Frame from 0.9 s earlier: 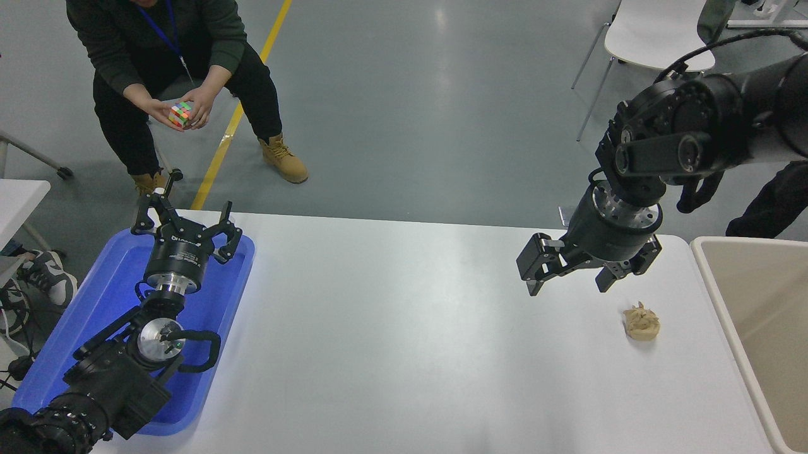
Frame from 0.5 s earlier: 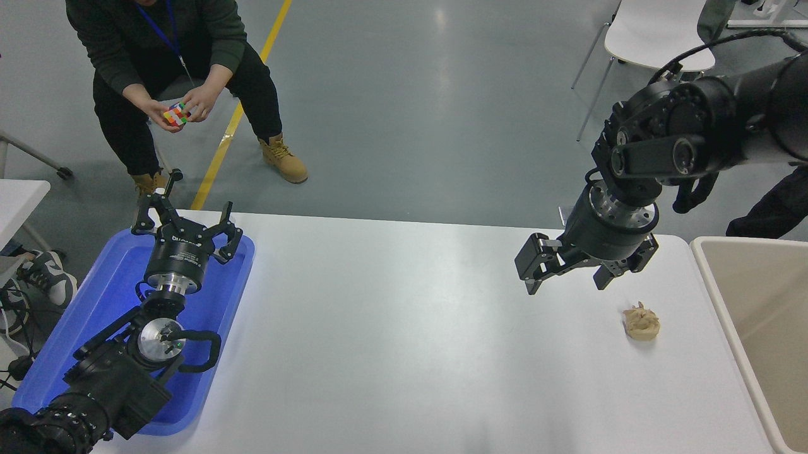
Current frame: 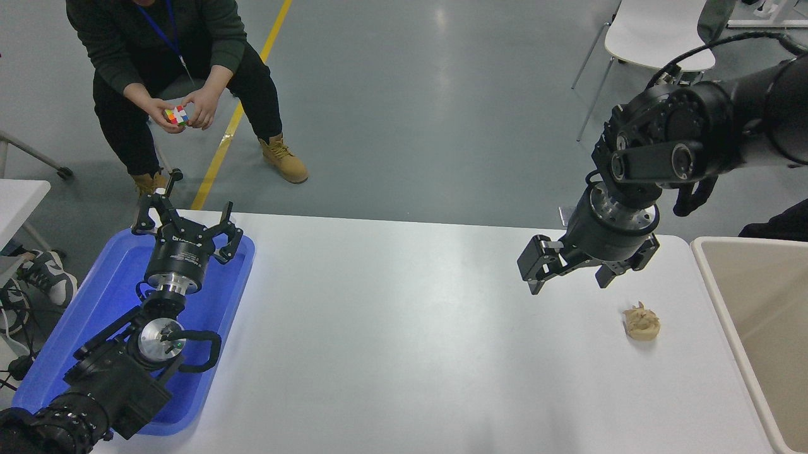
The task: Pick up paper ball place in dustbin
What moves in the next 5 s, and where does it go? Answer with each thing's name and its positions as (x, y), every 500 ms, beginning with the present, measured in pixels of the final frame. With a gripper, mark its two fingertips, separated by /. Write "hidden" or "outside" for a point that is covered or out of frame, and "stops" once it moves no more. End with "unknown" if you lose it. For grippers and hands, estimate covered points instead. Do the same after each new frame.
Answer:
crumpled brown paper ball: (641, 323) (641, 323) (641, 323) (641, 323) (641, 322) (639, 321) (644, 307) (675, 260) (718, 190) (761, 128) (796, 113)
robot's right gripper: (540, 287)/(602, 281) (583, 280)/(640, 271) (649, 293)/(704, 285) (648, 306)/(700, 301) (627, 313)/(676, 308) (635, 322)/(647, 321) (637, 312)/(637, 312) (672, 263)/(672, 263) (718, 183)/(718, 183) (763, 114)/(763, 114) outside

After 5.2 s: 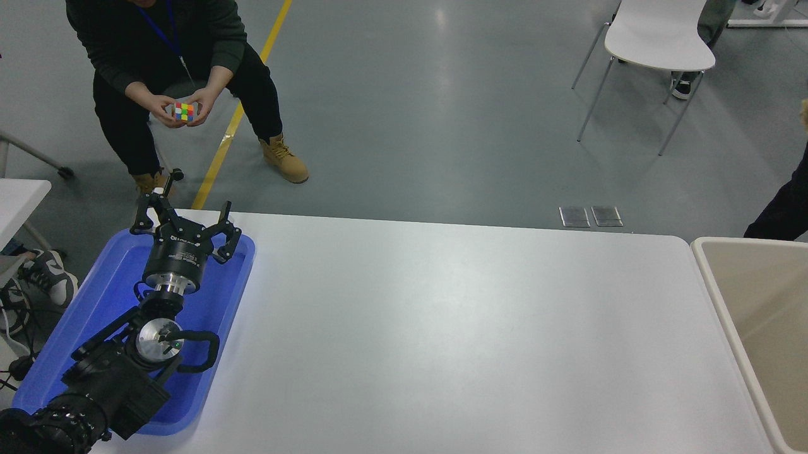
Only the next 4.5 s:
crumpled brown paper ball: (807, 115) hidden hidden hidden hidden (773, 356) (754, 358) hidden hidden hidden
robot's right gripper: outside outside outside outside outside (767, 332)/outside (770, 308)/outside (793, 217)/outside (713, 168)/(698, 216) (607, 157)/(566, 194)

